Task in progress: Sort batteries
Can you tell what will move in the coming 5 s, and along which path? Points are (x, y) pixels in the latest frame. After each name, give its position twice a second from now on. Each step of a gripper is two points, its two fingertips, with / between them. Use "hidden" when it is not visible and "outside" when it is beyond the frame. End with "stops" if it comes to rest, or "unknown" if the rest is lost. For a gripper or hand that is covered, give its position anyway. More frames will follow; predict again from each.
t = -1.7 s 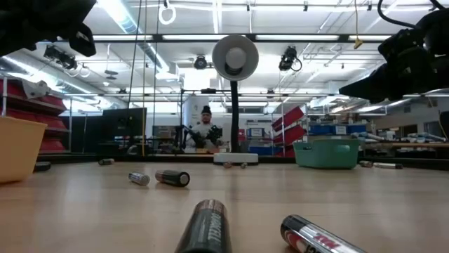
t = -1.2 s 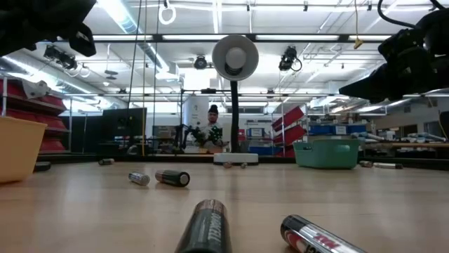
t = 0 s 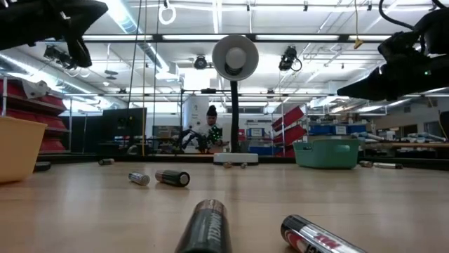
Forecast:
robot's left gripper: (110, 8)/(108, 5) (120, 52)/(120, 49) (114, 72)/(115, 69) (112, 70)/(117, 63) (106, 111)/(118, 100) (91, 151)/(106, 143) (106, 131)/(121, 125) (107, 141)/(123, 142) (102, 149)/(117, 151) (99, 164)/(112, 165) (104, 163)/(107, 163)
robot's right gripper: (338, 93)/(338, 93) (345, 77)/(345, 77) (351, 50)/(352, 51) (353, 37)/(353, 38) outside/(331, 1) outside/(314, 0) outside/(304, 14) (298, 26)/(302, 43) (299, 28)/(302, 45) (299, 27)/(302, 43) (299, 29)/(301, 38)

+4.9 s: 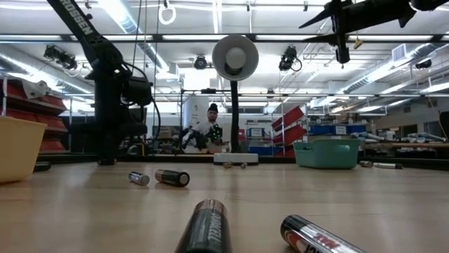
black and copper battery: (106, 162) (100, 132) (89, 89) (42, 86) (1, 92) hidden hidden hidden hidden hidden hidden
robot's left gripper: (104, 165)/(107, 166) (97, 138)/(102, 137) (85, 89)/(90, 86) (34, 70)/(37, 64) outside outside (39, 98)/(25, 96) (82, 126)/(84, 126) (48, 150)/(54, 152) (38, 164)/(45, 166) (52, 174)/(60, 174)
robot's right gripper: (299, 28)/(301, 39) (299, 35)/(300, 41) (287, 56)/(289, 62) (282, 51)/(283, 56) (282, 51)/(283, 57) (281, 49)/(282, 55) (280, 50)/(281, 56) (278, 45)/(280, 54) (286, 67)/(290, 76) (287, 70)/(292, 78) (288, 71)/(292, 79)

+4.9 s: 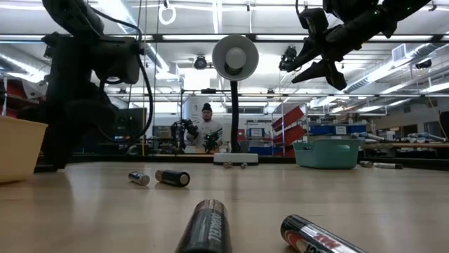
black and copper battery: (44, 168) (44, 168) (51, 150) (55, 134) (57, 136) (59, 142) (61, 148) (73, 127) (65, 75) hidden hidden
small silver battery: hidden hidden (34, 167) (37, 167) (46, 167) (64, 167) (82, 166) (103, 166) (125, 165) (147, 164) (166, 163)
robot's left gripper: (52, 169)/(60, 170) (51, 175)/(55, 176) (62, 170)/(63, 170) (15, 152)/(7, 153) (14, 165)/outside (16, 176)/(6, 178) (50, 169)/(48, 170) (92, 130)/(92, 129) (97, 75)/(99, 71) (26, 64)/(29, 57) outside
robot's right gripper: (288, 71)/(292, 79) (288, 71)/(292, 79) (287, 70)/(292, 79) (285, 68)/(290, 77) (285, 69)/(290, 77) (285, 69)/(291, 77) (286, 70)/(291, 78) (283, 61)/(289, 70) (283, 51)/(288, 62) (290, 40)/(293, 52) (297, 29)/(299, 43)

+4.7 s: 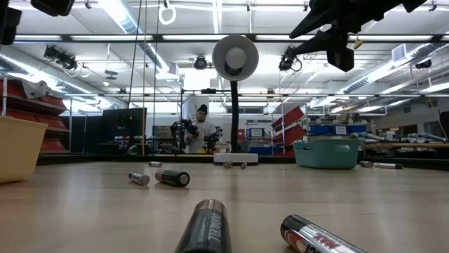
small silver battery: (155, 164) (173, 163) (189, 163) (203, 162) (205, 162) stops
yellow plastic bin: (15, 149) (13, 149) (13, 149) (13, 149) (13, 149) (13, 149) (13, 149) (17, 149) (22, 149) (26, 148) (27, 148)
robot's right gripper: (291, 38)/(294, 50) (301, 25)/(302, 39) (312, 31)/(314, 46) (311, 34)/(313, 48) (309, 36)/(311, 49) (309, 36)/(311, 50) (306, 40)/(308, 52) (302, 41)/(306, 54) stops

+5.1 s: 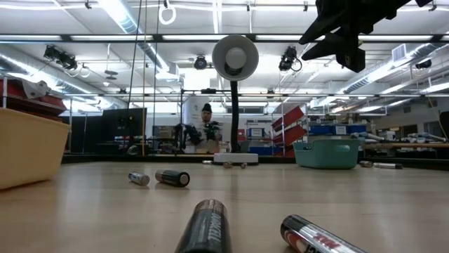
robot's right gripper: (301, 44)/(304, 56) (300, 45)/(303, 56) (300, 44)/(303, 56) (298, 39)/(301, 52) (302, 35)/(304, 49) (301, 37)/(303, 50) (304, 33)/(306, 47) (302, 36)/(304, 49) (305, 33)/(307, 46) (307, 28)/(310, 42) (306, 28)/(311, 42)

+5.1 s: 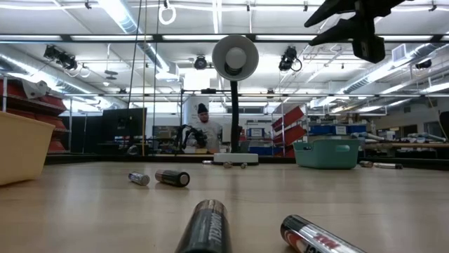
robot's left gripper: outside outside outside outside outside outside outside outside (25, 55)/(18, 48) (39, 89)/(34, 82) (164, 93)/(175, 83)
robot's right gripper: (306, 28)/(310, 42) (306, 28)/(310, 42) (301, 23)/(306, 37) (300, 23)/(304, 37) (300, 23)/(304, 37) (300, 23)/(304, 37) (300, 23)/(304, 37) (298, 23)/(303, 36) (299, 22)/(304, 36) (301, 23)/(305, 36) (304, 20)/(308, 35)

